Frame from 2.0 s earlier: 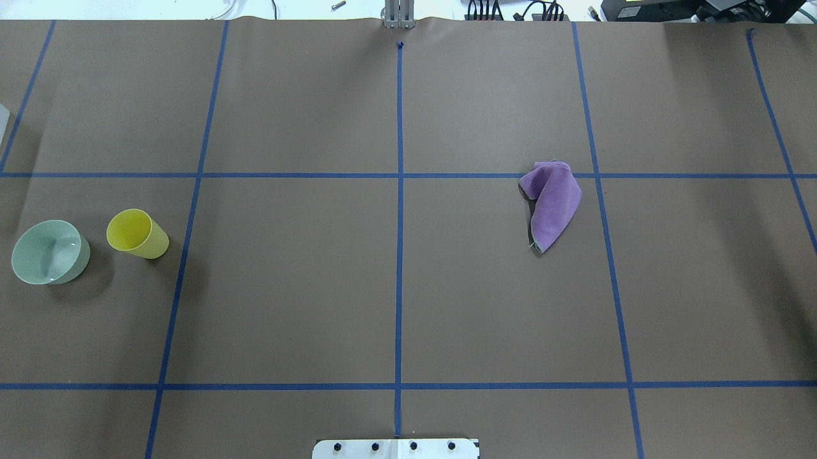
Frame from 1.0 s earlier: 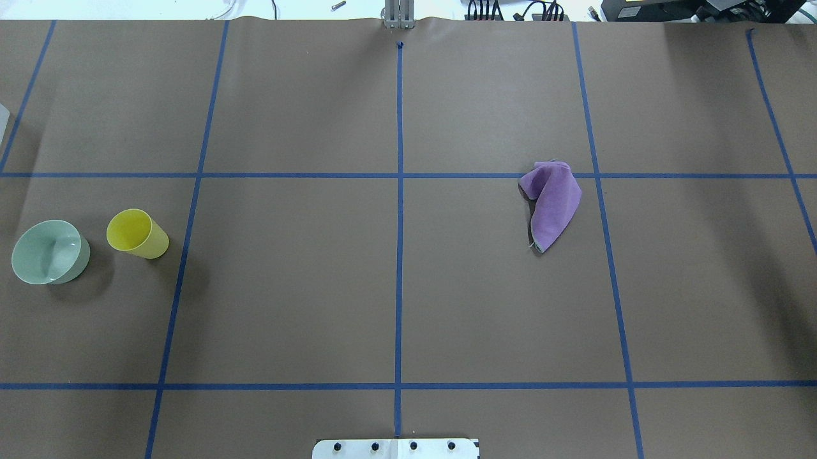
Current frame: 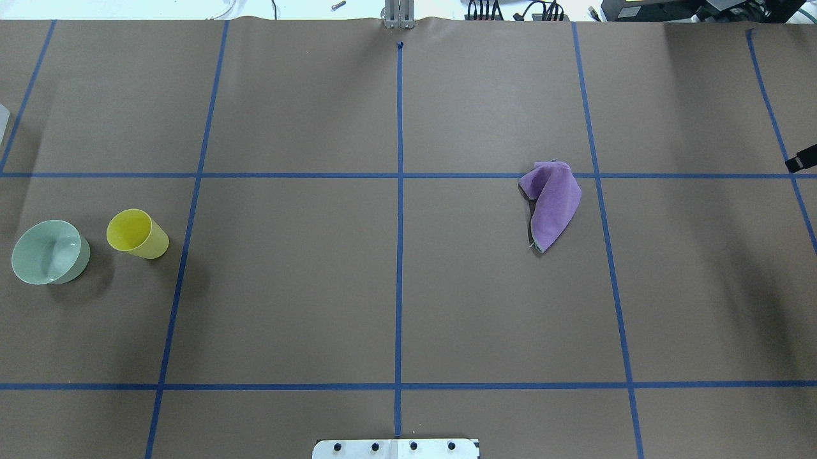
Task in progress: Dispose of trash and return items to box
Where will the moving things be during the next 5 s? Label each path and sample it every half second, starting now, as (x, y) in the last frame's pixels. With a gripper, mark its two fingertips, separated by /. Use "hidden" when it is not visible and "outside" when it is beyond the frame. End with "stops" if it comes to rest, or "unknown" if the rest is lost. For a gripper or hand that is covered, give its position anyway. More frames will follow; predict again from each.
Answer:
pale green bowl: (50, 252) (50, 252) (50, 252) (50, 252) (50, 252) (44, 246) (37, 237) (3, 194) hidden hidden hidden
robot's left gripper: outside outside outside/(11, 227) (9, 224)/(47, 231) (37, 236)/(50, 239) (48, 237)/(48, 237) (33, 226)/(34, 226) outside outside outside outside
robot's right gripper: (795, 166)/outside (743, 175)/(791, 163) (735, 180)/(782, 167) (734, 180)/(782, 168) (734, 181)/(781, 168) (733, 182)/(780, 169) (732, 181)/(780, 168) stops

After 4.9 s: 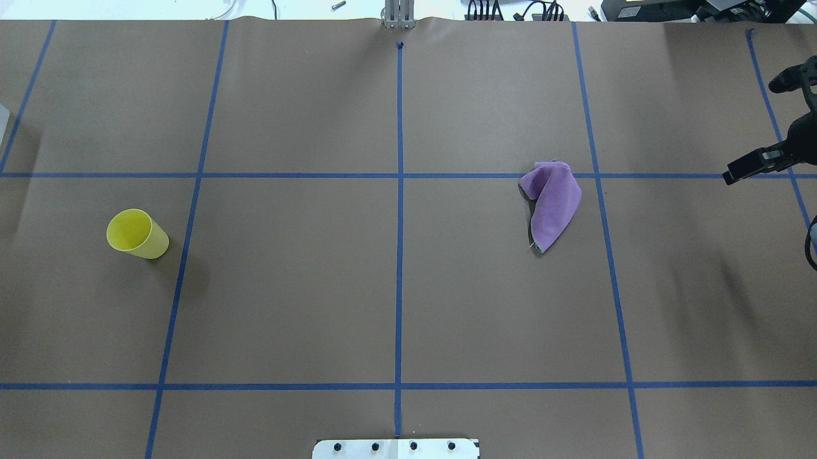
yellow cup: (137, 233) (137, 233) (137, 233) (137, 233) (137, 233) (137, 233) (137, 233) (136, 234) (127, 226) (86, 189) (10, 153)
robot's left gripper: outside outside outside outside outside/(36, 112) (87, 178)/(128, 186) (118, 208)/(155, 219) (126, 224)/(141, 230) (137, 224)/(138, 225) (72, 174)/(74, 174) outside

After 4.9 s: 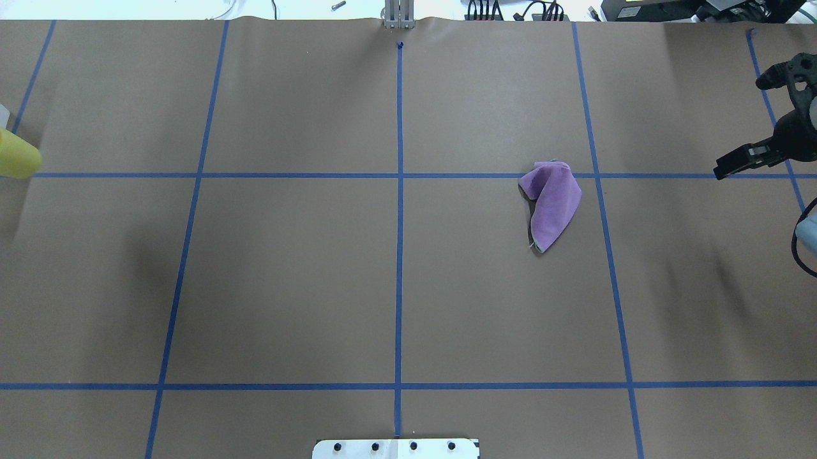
robot's right gripper: (718, 173)/(767, 161) (717, 174)/(766, 162) (716, 173)/(765, 160) (715, 173)/(764, 160) (714, 172)/(763, 160) (713, 171)/(762, 160) (699, 164)/(749, 156) (616, 159)/(665, 158) (557, 183)/(606, 178) (548, 195)/(592, 187) (554, 180)/(590, 173)

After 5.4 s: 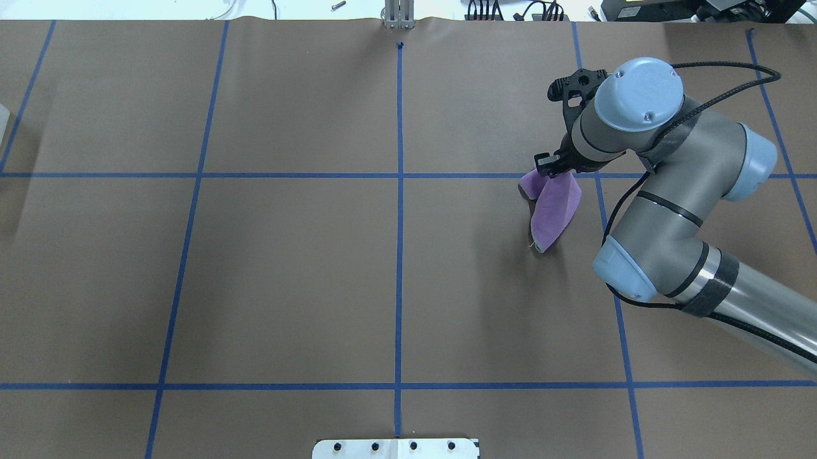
purple cloth: (551, 203) (551, 201) (587, 180) (623, 161) hidden hidden hidden hidden hidden hidden hidden
robot's right gripper: (551, 171)/(579, 165) (569, 163)/(570, 163) (621, 130)/(623, 130) (751, 106)/(753, 106) outside outside outside outside outside outside outside

